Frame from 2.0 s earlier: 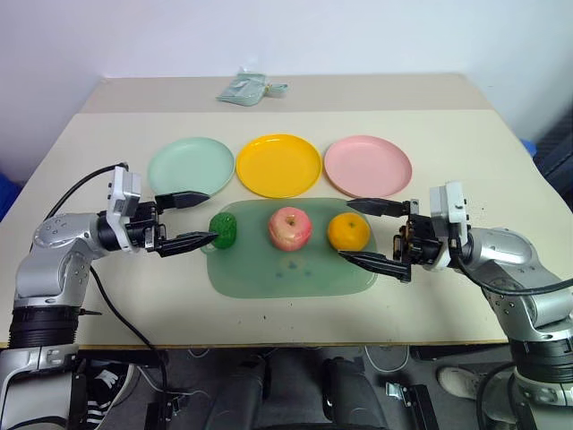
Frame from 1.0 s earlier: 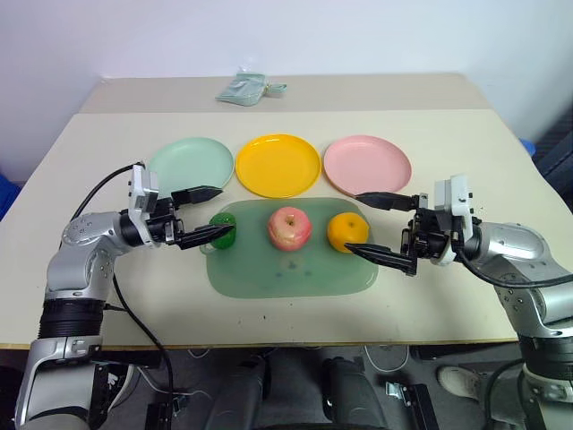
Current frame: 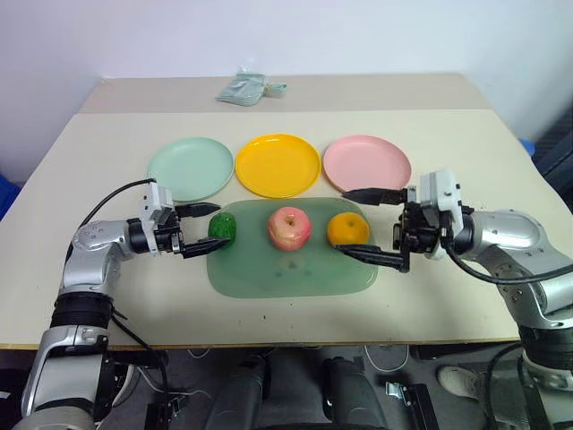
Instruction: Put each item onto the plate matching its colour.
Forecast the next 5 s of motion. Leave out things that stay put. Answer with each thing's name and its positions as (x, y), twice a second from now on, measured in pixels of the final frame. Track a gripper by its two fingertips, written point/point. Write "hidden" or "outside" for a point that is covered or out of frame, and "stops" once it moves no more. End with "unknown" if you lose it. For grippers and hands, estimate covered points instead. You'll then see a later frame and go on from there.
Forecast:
green avocado: (223, 230) (223, 230) (223, 230) (213, 212) (177, 149) (176, 171) (170, 187) hidden (170, 186) stops
left gripper: (221, 207)/(231, 239) (226, 208)/(236, 239) (230, 211)/(238, 239) (221, 196)/(231, 219) (182, 140)/(198, 142) (188, 146)/(208, 148) (216, 119)/(242, 141) (237, 173)/(244, 206) (239, 197)/(243, 233) (236, 200)/(239, 236) (239, 205)/(242, 242)
right gripper: (341, 194)/(333, 246) (340, 187)/(330, 239) (341, 186)/(330, 238) (342, 183)/(329, 235) (341, 171)/(327, 223) (342, 168)/(326, 218) (341, 166)/(324, 212) (336, 168)/(317, 211) (312, 178)/(296, 221) (289, 191)/(276, 230) (286, 205)/(275, 239)

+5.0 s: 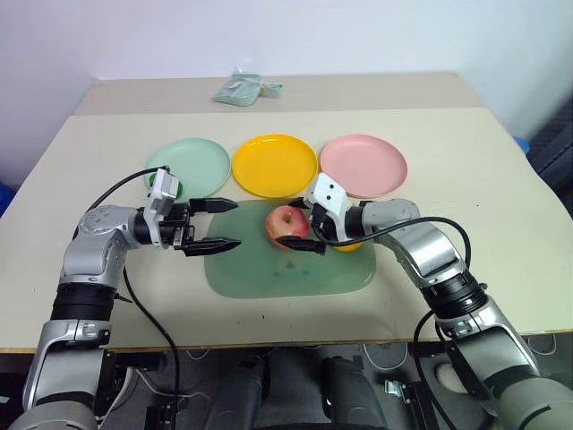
green avocado: (166, 185) (162, 183) (162, 182) (157, 183) (157, 183) (158, 185) (158, 185) (161, 183) (155, 185) stops
red apple: (287, 228) (285, 226) (327, 163) (368, 155) (364, 162) (364, 162) (364, 162) (367, 162) (363, 161) stops
orange: (346, 232) (346, 232) (345, 232) (341, 230) (341, 230) (341, 230) (342, 230) (323, 206) (274, 163) (279, 174) (281, 174)
left gripper: (239, 205)/(242, 242) (244, 202)/(247, 238) (243, 191)/(249, 228) (239, 185)/(247, 221) (241, 188)/(248, 224) (244, 202)/(246, 240) (243, 207)/(245, 245) (243, 188)/(252, 226) (225, 183)/(241, 215) (220, 187)/(238, 218) (227, 182)/(241, 216)
right gripper: (286, 205)/(275, 239) (283, 205)/(273, 233) (333, 144)/(315, 164) (375, 134)/(355, 147) (379, 122)/(349, 141) (343, 187)/(325, 220) (345, 206)/(330, 240) (331, 187)/(313, 218) (281, 152)/(263, 176) (286, 155)/(268, 178) (315, 139)/(294, 173)

